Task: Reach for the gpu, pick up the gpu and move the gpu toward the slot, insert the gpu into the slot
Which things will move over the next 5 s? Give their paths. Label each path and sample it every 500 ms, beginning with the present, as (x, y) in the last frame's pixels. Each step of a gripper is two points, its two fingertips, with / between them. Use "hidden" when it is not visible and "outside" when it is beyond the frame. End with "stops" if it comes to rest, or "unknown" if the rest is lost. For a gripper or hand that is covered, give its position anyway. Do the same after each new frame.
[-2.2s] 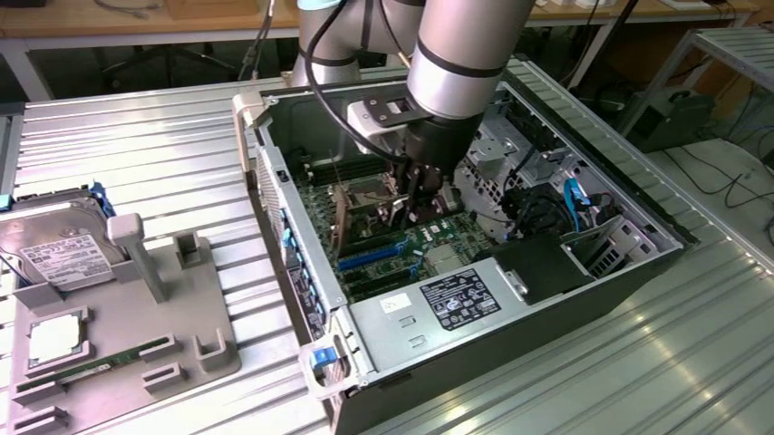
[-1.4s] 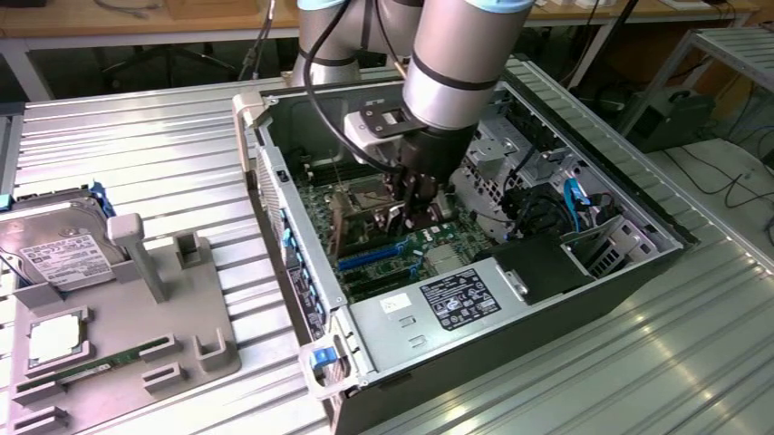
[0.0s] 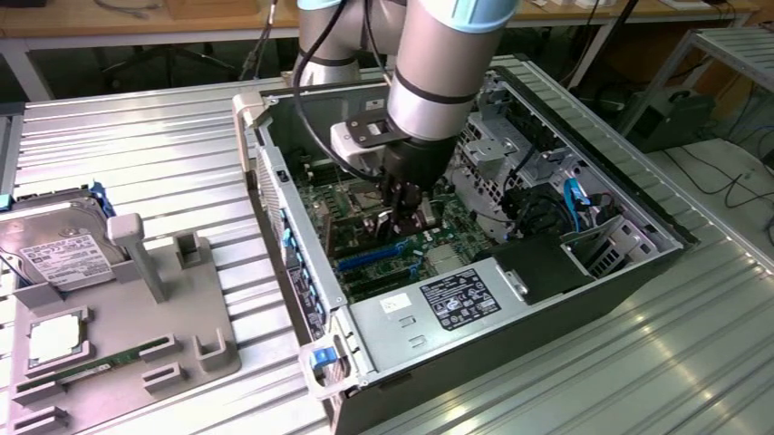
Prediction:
gripper: (392, 223)/(398, 234) (385, 225)/(391, 236) (384, 227)/(390, 239) (383, 231)/(389, 242) (382, 233)/(387, 244) (381, 235)/(387, 246) (378, 237)/(384, 248) stops

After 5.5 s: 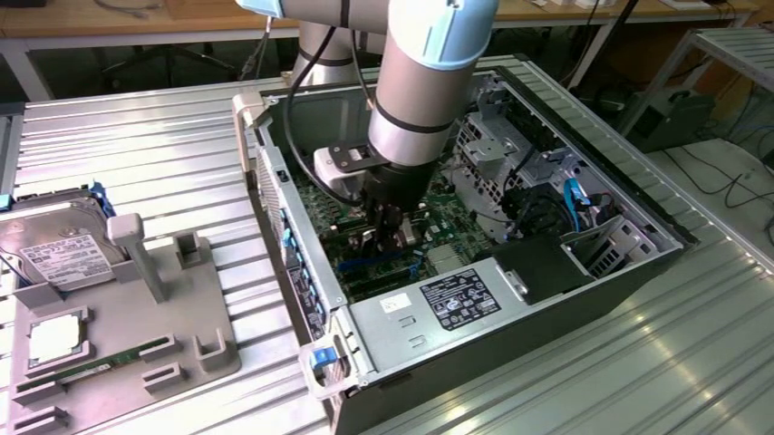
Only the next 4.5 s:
gripper: (373, 240)/(378, 251) (372, 241)/(378, 252) (372, 242)/(377, 253) (372, 242)/(377, 253) (369, 243)/(374, 254) (367, 246)/(372, 257) (370, 223)/(378, 239) (371, 219)/(379, 235) (374, 224)/(377, 230) (375, 227)/(375, 227)

